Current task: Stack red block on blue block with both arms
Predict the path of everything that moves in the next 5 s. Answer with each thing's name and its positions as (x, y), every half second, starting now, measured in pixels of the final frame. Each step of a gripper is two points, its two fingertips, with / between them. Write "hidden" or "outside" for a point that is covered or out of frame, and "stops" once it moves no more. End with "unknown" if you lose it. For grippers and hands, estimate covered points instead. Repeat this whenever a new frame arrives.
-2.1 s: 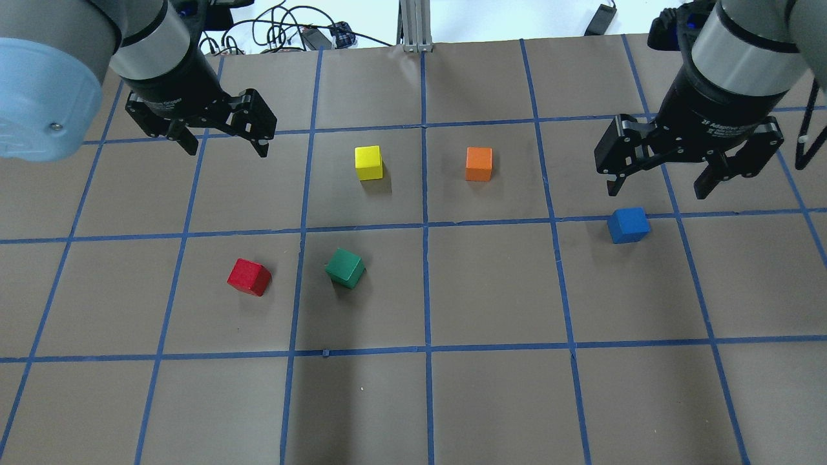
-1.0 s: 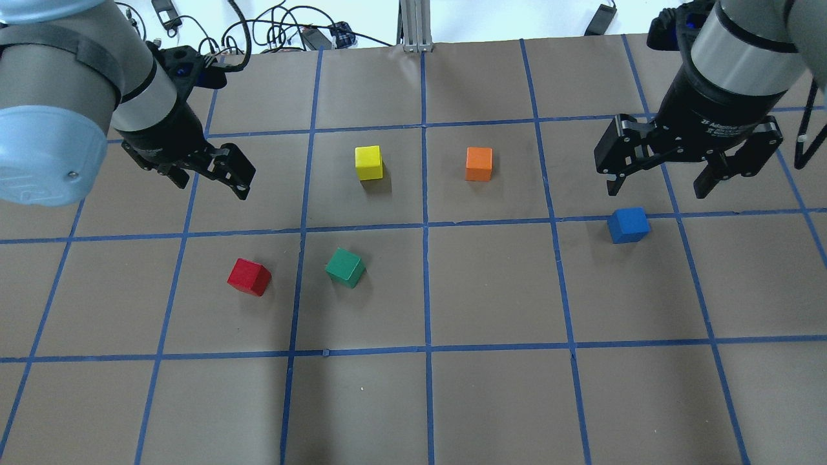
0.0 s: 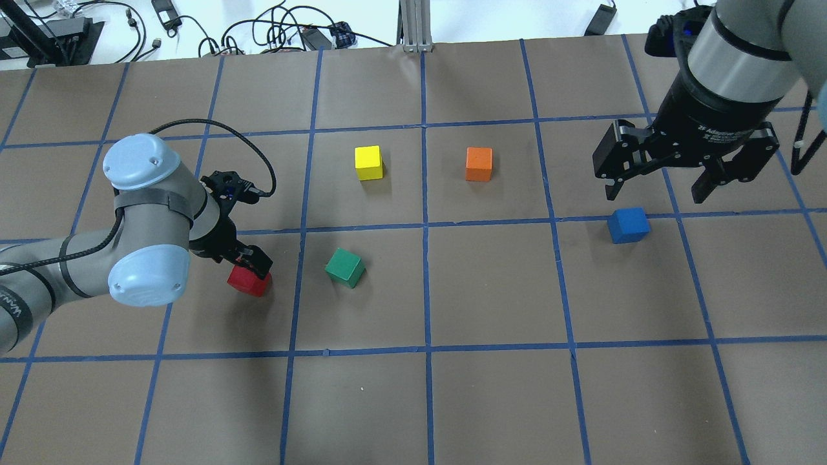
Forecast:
red block: (249, 276) (251, 270) (265, 235) (328, 224) (390, 212) (420, 212) stops
robot's left gripper: (222, 258)/(262, 273) (236, 269)/(266, 280) (254, 225)/(280, 232) (346, 188)/(374, 190) (396, 200)/(423, 200) (408, 210)/(434, 210) (397, 193)/(443, 193) (345, 132)/(401, 137) (250, 118)/(316, 123) (205, 160)/(274, 162) (171, 168)/(240, 159)
robot's right gripper: (612, 193)/(691, 196) (611, 195)/(691, 198) (613, 196)/(693, 199) (616, 196)/(696, 198) (616, 198)/(696, 200) (617, 195)/(696, 198) (617, 196)/(696, 199) (607, 199)/(682, 203) (586, 177)/(655, 180) (545, 161)/(607, 165) (470, 167)/(524, 172)

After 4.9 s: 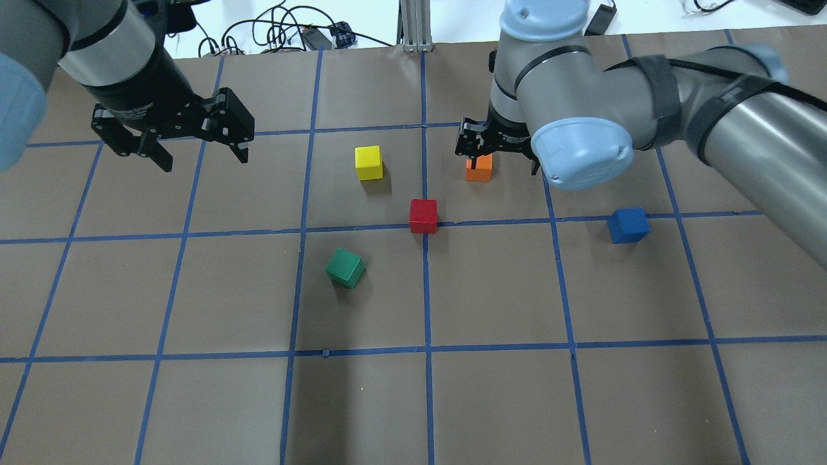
red block: (424, 216) (424, 216) (424, 216) (424, 216) (426, 215) (430, 212) (464, 182) (548, 172) (620, 190) (632, 197) (638, 205)
robot's left gripper: (174, 166)/(244, 157) (166, 173)/(235, 164) (166, 166)/(235, 157) (183, 136)/(251, 128) (201, 133)/(269, 126) (201, 134)/(269, 129) (201, 136)/(270, 130) (205, 144)/(273, 138) (209, 146)/(277, 140) (210, 146)/(278, 140) (219, 145)/(286, 139)
robot's right gripper: (477, 164)/(532, 170) (436, 180)/(485, 184) (415, 199)/(462, 203) (407, 208)/(452, 212) (408, 212)/(451, 216) (417, 210)/(443, 213) (448, 181)/(477, 185) (532, 170)/(565, 171) (603, 189)/(635, 187) (627, 196)/(657, 192) (622, 206)/(651, 201)

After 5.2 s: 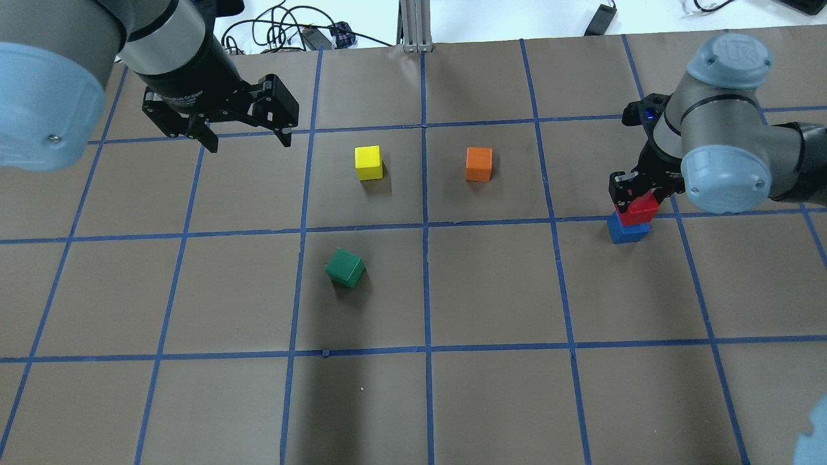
robot's right gripper: (623, 207)/(652, 203) (625, 207)/(654, 204) (623, 207)/(651, 204) (625, 211)/(653, 207) (625, 213)/(653, 210) (619, 212)/(662, 207) (628, 206)/(680, 201) (651, 193)/(717, 196) (623, 184)/(693, 189) (584, 192)/(655, 199) (583, 194)/(654, 200)

